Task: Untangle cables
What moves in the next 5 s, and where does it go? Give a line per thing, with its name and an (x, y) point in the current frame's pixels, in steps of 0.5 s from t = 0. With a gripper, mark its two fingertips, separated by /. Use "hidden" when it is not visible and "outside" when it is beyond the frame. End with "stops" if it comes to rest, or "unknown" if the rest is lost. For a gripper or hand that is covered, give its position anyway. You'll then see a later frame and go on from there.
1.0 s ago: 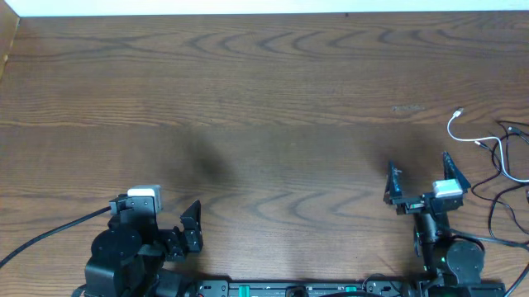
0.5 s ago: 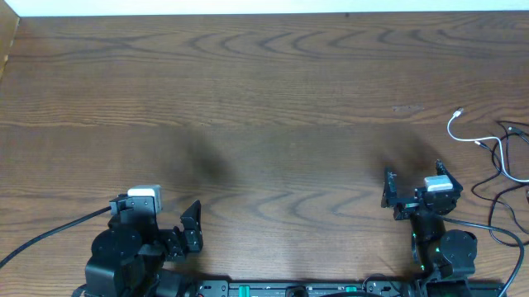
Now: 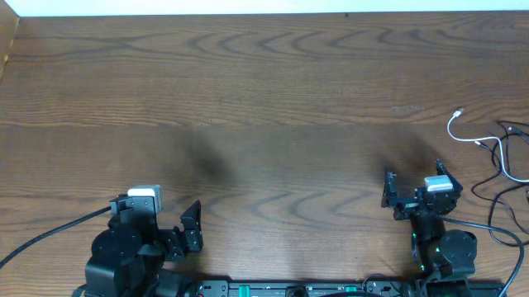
robot's left gripper: (151, 203)/(198, 204) (151, 203)/(198, 204) (151, 203)/(198, 204) (151, 203)/(198, 204) (151, 192)/(194, 188) (158, 162)/(199, 163) (172, 165)/(213, 173) (175, 165)/(216, 174) stops

